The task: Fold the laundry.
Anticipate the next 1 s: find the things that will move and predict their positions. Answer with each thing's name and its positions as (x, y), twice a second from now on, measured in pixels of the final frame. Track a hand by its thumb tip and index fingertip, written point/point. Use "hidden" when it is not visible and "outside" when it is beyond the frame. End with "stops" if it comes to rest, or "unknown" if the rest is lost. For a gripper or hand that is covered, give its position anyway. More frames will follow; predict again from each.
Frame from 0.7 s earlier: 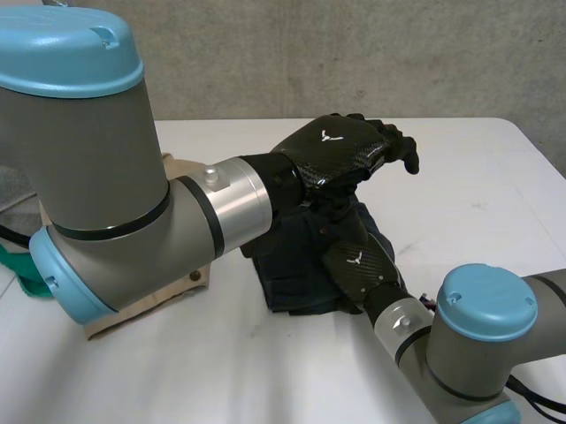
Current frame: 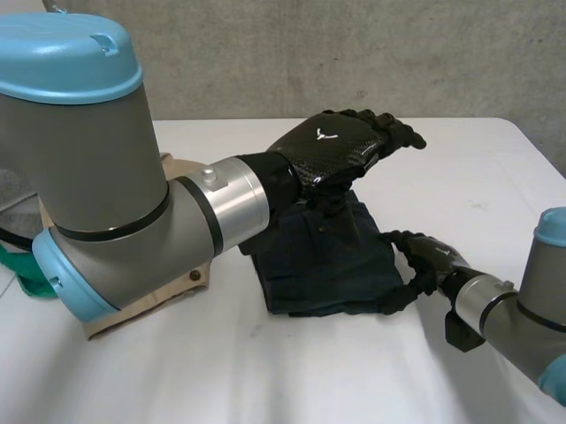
dark folded shorts: (321, 253) (370, 232) (501, 177)
left robot hand: (349, 242)/(422, 144) (346, 242)/(420, 142) (345, 234)/(418, 130)
right robot hand: (386, 309)/(380, 237) (368, 306)/(362, 237) outside

